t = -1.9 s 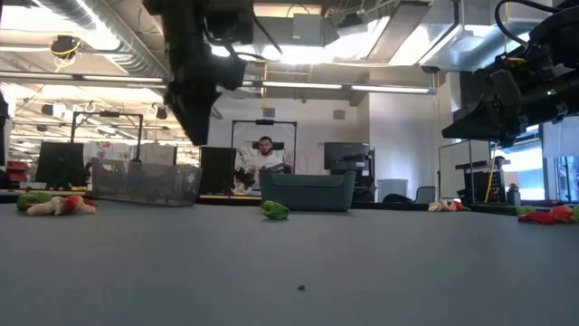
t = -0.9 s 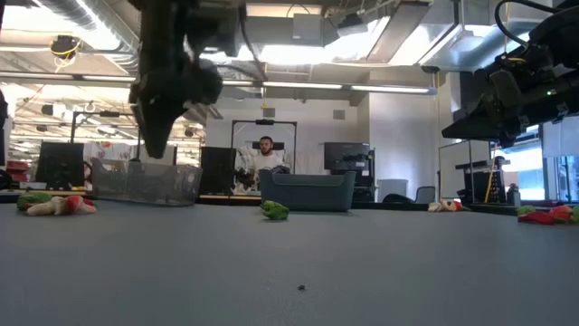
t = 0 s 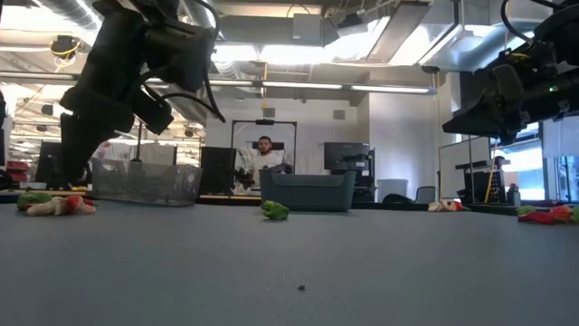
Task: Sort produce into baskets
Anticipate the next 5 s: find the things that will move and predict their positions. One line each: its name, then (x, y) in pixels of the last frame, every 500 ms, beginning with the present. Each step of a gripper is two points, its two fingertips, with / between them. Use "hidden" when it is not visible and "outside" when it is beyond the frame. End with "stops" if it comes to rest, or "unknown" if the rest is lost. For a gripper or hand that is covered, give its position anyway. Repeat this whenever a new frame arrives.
red-capped toy mushroom: (79, 206) (79, 206) (79, 206) (75, 206) (65, 206) (134, 180) (199, 157) (260, 136) (310, 123) hidden hidden
robot's left gripper: (70, 172)/(69, 176) (69, 172)/(68, 176) (105, 176)/(104, 181) (80, 201)/(78, 207) (71, 212)/(70, 214) (132, 189)/(132, 190) (255, 139)/(256, 139) (300, 109)/(301, 108) (316, 115)/(318, 114) (309, 150)/(311, 150) (300, 164)/(309, 162)

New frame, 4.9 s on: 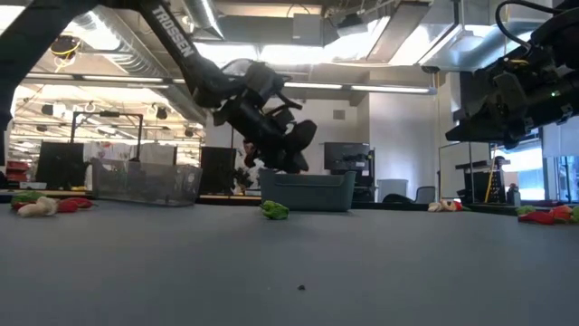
green pepper: (275, 210) (275, 210) (275, 210) (275, 210) (274, 210) (271, 211) (271, 198) (251, 159) (214, 121) (184, 140) (162, 162)
robot's left gripper: (301, 168)/(308, 166) (299, 136)/(310, 131) (291, 142)/(302, 137) (293, 155)/(303, 150) (274, 202)/(283, 204) (267, 210)/(273, 211) (267, 207)/(269, 208) (245, 146)/(248, 145) (207, 119)/(210, 119) (179, 140)/(183, 142) (157, 165)/(162, 167)

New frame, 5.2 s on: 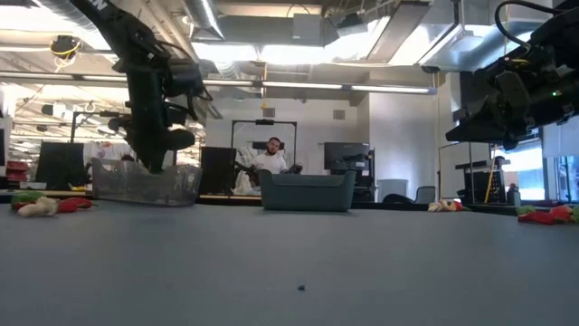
green pepper: (156, 168) (169, 197) stops
green pepper: (29, 200) (29, 200) (29, 200) (29, 200) (29, 200) (29, 200) (28, 200) (27, 200) (36, 197) (81, 167) (140, 141)
robot's left gripper: (153, 167)/(159, 170) (156, 156)/(168, 160) (162, 140)/(171, 139) (156, 137)/(161, 136) (84, 134)/(95, 137) (39, 156)/(51, 164) (32, 175)/(44, 183) (17, 190)/(24, 200) (22, 206)/(23, 208) (74, 167)/(75, 169) (145, 141)/(148, 141)

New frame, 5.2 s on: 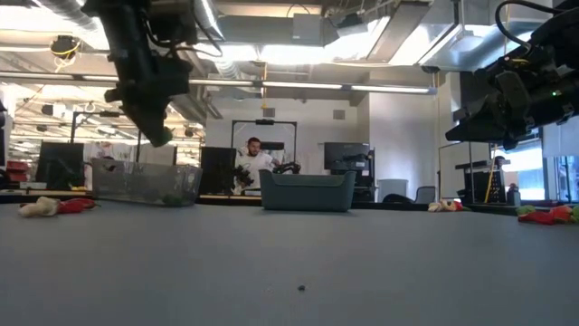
green pepper: (161, 136) (157, 143) (156, 158) (156, 198) stops
red chili pepper: (78, 204) (78, 204) (78, 204) (78, 204) (77, 204) (76, 204) (79, 204) (114, 191) (219, 129) (283, 83) (341, 81)
robot's left gripper: (157, 142)/(160, 142) (156, 149)/(159, 149) (150, 150)/(159, 152) (160, 143)/(171, 142) (104, 160)/(115, 160) (83, 194)/(95, 198) (92, 210)/(96, 212) (125, 195)/(127, 195) (236, 122)/(238, 120) (291, 75)/(292, 72) (354, 73)/(357, 70)
robot's right gripper: (446, 138)/(447, 139) (447, 139)/(447, 140) (447, 139)/(447, 140) (447, 139)/(447, 140) (447, 139)/(447, 140) (447, 139)/(447, 140) (447, 139)/(447, 139) (446, 137)/(447, 139) (447, 115)/(444, 127) (436, 81)/(433, 96) (428, 89)/(424, 104)

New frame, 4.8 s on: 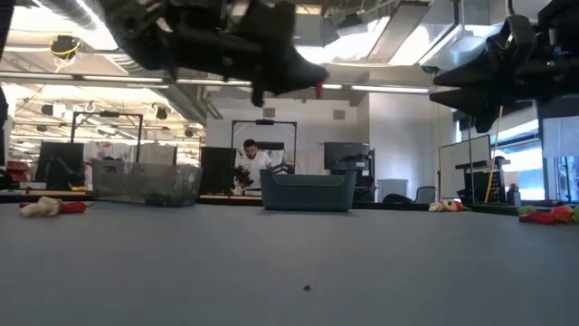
red chili pepper: (319, 84) (373, 75) (386, 72) (386, 72) (386, 71) (396, 70) (445, 64) (527, 54) hidden hidden hidden
robot's left gripper: (327, 77)/(330, 74) (377, 66)/(380, 64) (389, 62)/(392, 58) (388, 61)/(391, 57) (388, 60)/(392, 56) (381, 64)/(391, 53) (347, 68)/(354, 61) (340, 85)/(346, 78) (338, 88)/(344, 82) (337, 91)/(343, 85) (309, 73)/(313, 63)
robot's right gripper: (432, 85)/(429, 100) (420, 92)/(416, 107) (407, 86)/(401, 101) (383, 72)/(376, 89) (376, 73)/(374, 77) (381, 79)/(381, 80) (433, 75)/(432, 76) (547, 70)/(545, 73) outside outside outside

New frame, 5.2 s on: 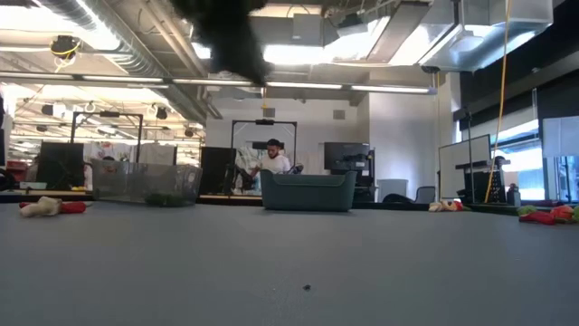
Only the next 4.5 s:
red chili pepper: (57, 207) (57, 207) (57, 207) (97, 190) (136, 173) (186, 142) (251, 93) (293, 65) (319, 52) (346, 39)
robot's left gripper: (261, 86)/(263, 74) (123, 152)/(131, 153) (70, 193)/(81, 200) (75, 209)/(80, 213) (107, 196)/(109, 196) (219, 139)/(221, 137) (276, 87)/(278, 83) (303, 42)/(304, 37) (336, 13)/(337, 7) (355, 27)/(357, 21)
robot's right gripper: outside (491, 38)/(484, 47) (451, 61)/(452, 66) (451, 60)/(452, 65) (453, 62)/(452, 65) (461, 66)/(459, 72) (455, 76)/(454, 83) (434, 68)/(434, 75) (425, 60)/(426, 66) (422, 55)/(424, 63)

